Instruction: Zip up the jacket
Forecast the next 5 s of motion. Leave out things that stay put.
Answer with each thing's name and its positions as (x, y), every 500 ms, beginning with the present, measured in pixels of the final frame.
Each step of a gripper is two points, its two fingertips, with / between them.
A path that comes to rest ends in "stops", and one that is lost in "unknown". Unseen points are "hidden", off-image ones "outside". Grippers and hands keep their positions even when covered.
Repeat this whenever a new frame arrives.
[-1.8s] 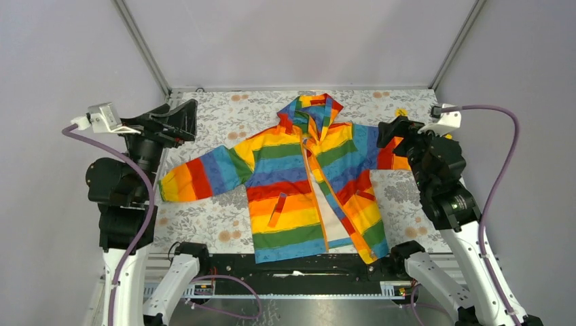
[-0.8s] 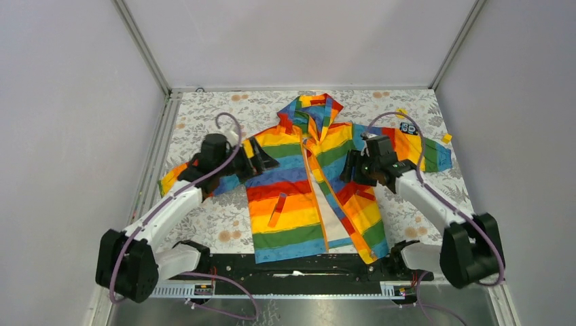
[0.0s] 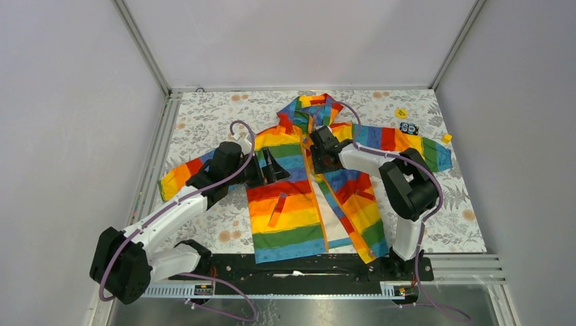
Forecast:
rainbow striped hooded jacket: (309, 176) (306, 173) (305, 172) (305, 172) (305, 172) (300, 163) stops
robot's left gripper: (272, 180)/(289, 175) (270, 183)/(288, 178) (272, 186)/(290, 181) (303, 196)/(318, 193) (311, 188)/(325, 185) (288, 172)/(303, 168) (281, 180)/(299, 178) (294, 198)/(304, 197) (306, 199)/(314, 195) (311, 197)/(318, 194) (321, 192)/(322, 191)
robot's right gripper: (318, 171)/(324, 170) (317, 144)/(317, 144) (306, 144)/(319, 142) (334, 185)/(356, 183) (351, 199)/(353, 199) (323, 189)/(323, 189) (328, 191)/(338, 194) (338, 215)/(344, 216) stops

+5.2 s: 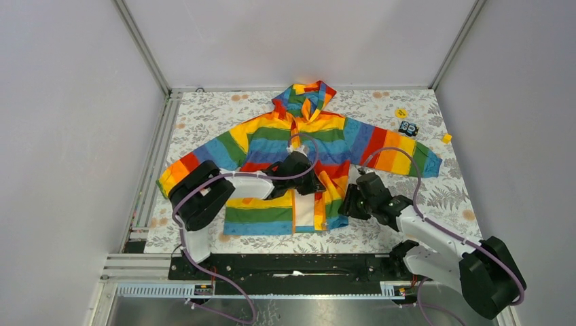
robot's left gripper: (325, 188)/(325, 188) (330, 174)/(330, 174) (327, 181)/(327, 181) (316, 180)/(327, 180) (307, 195)/(319, 203) (309, 197)/(318, 204) (307, 195)/(323, 204) (309, 196)/(319, 200) (312, 203)/(323, 208) (320, 207)/(325, 211) (318, 206)/(320, 207)
robot's right gripper: (339, 211)/(348, 213) (324, 195)/(339, 189) (318, 197)/(327, 191) (321, 193)/(321, 193) (319, 192)/(319, 192) (319, 195)/(319, 195) (320, 197)/(320, 197) (320, 197)/(320, 197) (320, 196)/(320, 196) (319, 195)/(319, 195) (320, 193)/(325, 193)

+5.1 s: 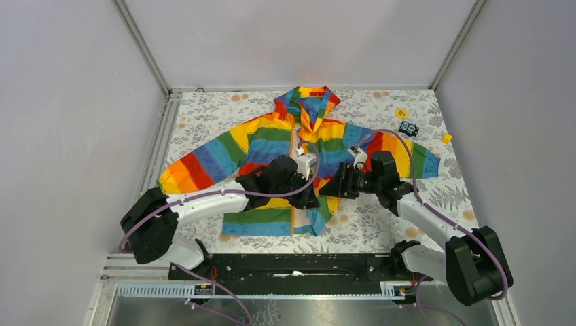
robot's left gripper: (318, 205)/(319, 205) (321, 206)/(323, 207) (306, 198)/(321, 203) (314, 203)/(321, 203) (318, 203)/(325, 206) (324, 208)/(324, 208) (315, 202)/(315, 202) (320, 203)/(320, 203) (318, 202)/(329, 205) (313, 199)/(323, 201) (317, 202)/(322, 203)
robot's right gripper: (319, 191)/(328, 193) (314, 194)/(317, 197) (309, 186)/(309, 186) (309, 188)/(309, 188) (310, 189)/(310, 189) (310, 188)/(310, 188) (316, 177)/(327, 182) (315, 191)/(322, 194) (316, 193)/(316, 193) stops

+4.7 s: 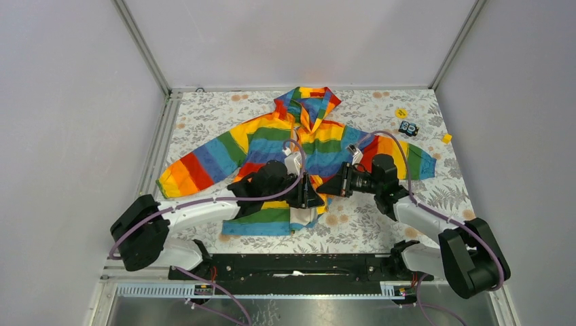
robot's left gripper: (318, 201)/(324, 202) (306, 201)/(322, 203) (296, 197)/(310, 198) (285, 206)/(298, 207) (280, 216)/(291, 218) (279, 219)/(292, 222) (283, 219)/(287, 220) (287, 207)/(288, 207) (280, 210)/(297, 214) (279, 210)/(298, 215) (283, 210)/(293, 212)
robot's right gripper: (317, 189)/(317, 189) (320, 188)/(320, 188) (331, 184)/(331, 184) (347, 180)/(347, 180) (347, 184)/(347, 184) stops

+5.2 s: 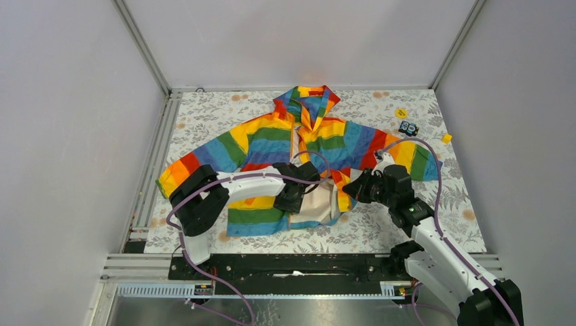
robot's left gripper: (283, 209)/(292, 212) (274, 205)/(288, 208) (273, 202)/(288, 205) (278, 210)/(287, 211) (284, 207)/(286, 207) (296, 191)/(296, 191) (293, 179)/(293, 179) (299, 181)/(299, 181) (299, 179)/(300, 179) (301, 177)/(301, 177) (303, 176)/(303, 176)
robot's right gripper: (344, 188)/(344, 188) (344, 188)/(344, 188) (344, 188)/(344, 188) (344, 187)/(344, 187) (342, 189)/(342, 189) (327, 192)/(327, 192) (315, 187)/(315, 187) (307, 183)/(307, 183) stops

